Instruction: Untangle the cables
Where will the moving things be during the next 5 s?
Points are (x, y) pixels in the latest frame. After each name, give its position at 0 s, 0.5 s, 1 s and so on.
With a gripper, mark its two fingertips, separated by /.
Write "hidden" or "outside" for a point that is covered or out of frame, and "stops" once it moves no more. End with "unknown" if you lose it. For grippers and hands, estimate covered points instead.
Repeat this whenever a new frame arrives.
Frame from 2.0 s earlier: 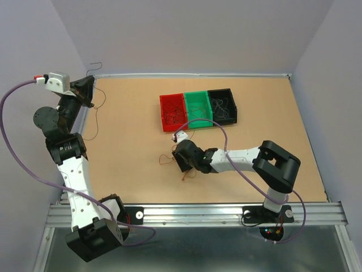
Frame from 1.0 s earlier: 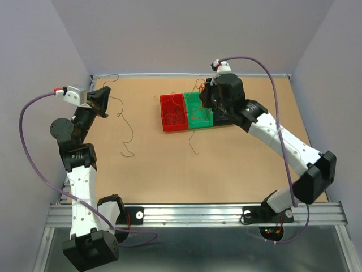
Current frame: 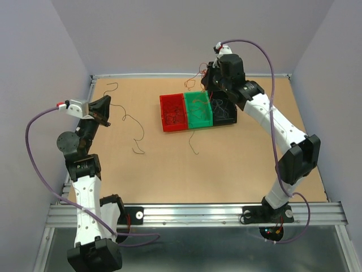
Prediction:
orange cable: (199, 86) (200, 98) (199, 108) (198, 112) (199, 110) (199, 109) (199, 108) (198, 107) (198, 107) hidden hidden
long grey cable: (126, 117) (125, 116) (125, 116) (125, 116) (126, 117) (127, 117) (127, 117) (128, 117) (128, 117) (130, 118) (142, 118)
short brown cable: (192, 142) (192, 142) (192, 142) (193, 142) (193, 143) (192, 144) (191, 144) (180, 128) (171, 116) (169, 118) (180, 130)
robot's left gripper: (109, 95)/(109, 95) (108, 94)/(108, 94) (108, 94)/(108, 94) (110, 94)/(110, 94) (111, 94)/(111, 94) (112, 94)/(112, 94) (113, 95)/(113, 95) (114, 95)/(114, 95) (115, 95)/(115, 95) (116, 96)/(116, 96) (133, 95)/(133, 95)
robot's right gripper: (202, 81)/(202, 81) (203, 93)/(203, 93) (196, 102)/(196, 102) (198, 109)/(198, 109) (195, 98)/(209, 97) (187, 131)/(203, 127) (187, 132)/(195, 130) (174, 109)/(174, 109) (173, 113)/(173, 113) (168, 110)/(179, 107) (168, 115)/(182, 107)

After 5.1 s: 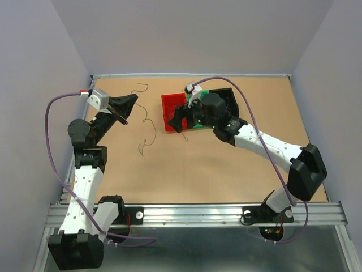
long grey cable: (145, 118) (163, 123) (173, 124) (187, 135) (196, 126) (193, 143) (193, 144) (212, 130) (224, 105) (223, 86) (224, 104)
robot's left gripper: (137, 95)/(137, 95) (156, 99)/(156, 99) (158, 105)/(158, 105) (172, 126)/(172, 126) (188, 125)/(188, 125) (184, 135)/(184, 135) (185, 139)/(185, 139) (165, 120)/(170, 127) (160, 115)/(166, 122) stops
robot's right gripper: (167, 123)/(179, 114) (159, 134)/(165, 128) (173, 126)/(173, 126) (194, 120)/(194, 120) (196, 117)/(196, 116) (190, 131)/(194, 128) (187, 137)/(191, 135) (200, 127)/(200, 127) (230, 73)/(230, 73) (223, 78)/(223, 78) (226, 106)/(226, 106)

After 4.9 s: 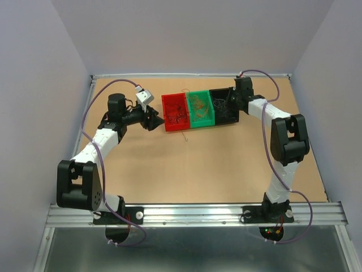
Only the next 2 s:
robot's left gripper: (159, 113)/(165, 121) (160, 113)/(166, 121) (161, 114)/(167, 122) (161, 114)/(167, 122) (150, 109)/(162, 122)
robot's right gripper: (225, 105)/(225, 105) (220, 105)/(220, 105) (216, 99)/(226, 100) (218, 97)/(230, 98) (216, 122)/(234, 121)

